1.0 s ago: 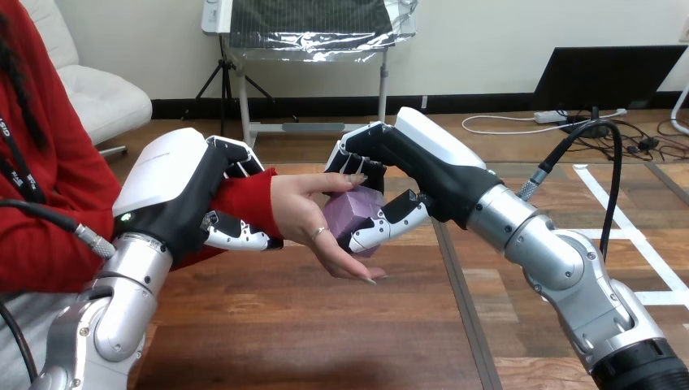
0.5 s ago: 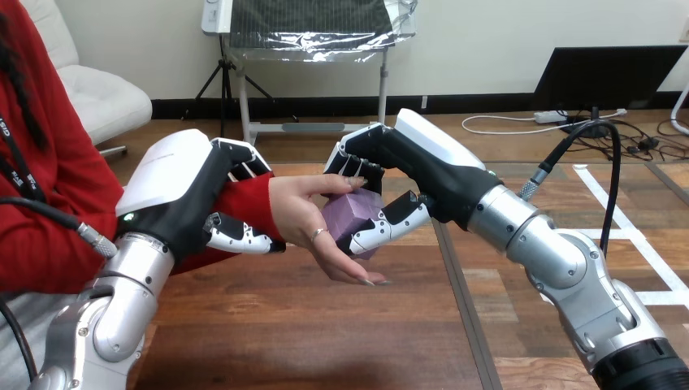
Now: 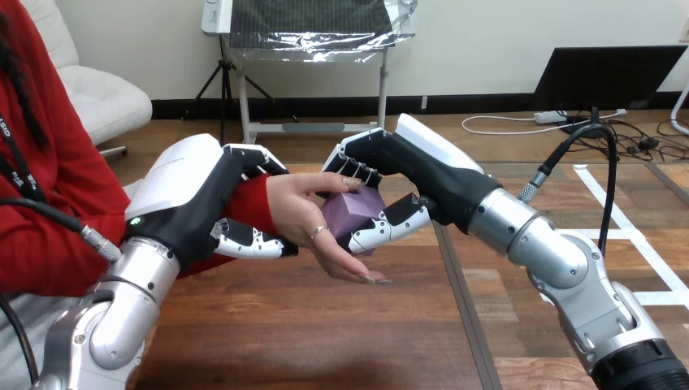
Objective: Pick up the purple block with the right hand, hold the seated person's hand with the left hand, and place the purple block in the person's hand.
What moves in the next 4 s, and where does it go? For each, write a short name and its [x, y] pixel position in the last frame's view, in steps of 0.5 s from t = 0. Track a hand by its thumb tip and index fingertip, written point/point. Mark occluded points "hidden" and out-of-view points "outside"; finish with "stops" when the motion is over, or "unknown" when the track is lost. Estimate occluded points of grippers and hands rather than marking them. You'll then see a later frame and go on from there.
purple block: [354, 220] [360, 221] [364, 223] [365, 225] [368, 237] [376, 275] [366, 320] [335, 322] [312, 308]
left robot hand: [297, 250]/[291, 183] [304, 252]/[295, 184] [309, 256]/[294, 189] [312, 271]/[295, 193] [325, 280]/[306, 198] [330, 279]/[317, 206] [312, 282]/[312, 228] [300, 284]/[302, 241] [298, 282]/[297, 239]
right robot hand: [338, 242]/[322, 181] [337, 240]/[326, 184] [333, 227]/[334, 187] [335, 217]/[331, 200] [353, 217]/[348, 211] [375, 219]/[360, 228] [390, 226]/[369, 242] [394, 239]/[371, 256] [395, 243]/[370, 261]
human hand: [361, 183]/[375, 281] [364, 183]/[389, 281] [363, 183]/[385, 271] [360, 189]/[388, 293] [357, 205]/[407, 289] [362, 244]/[418, 332] [365, 290]/[398, 369] [330, 297]/[364, 353] [304, 284]/[341, 329]

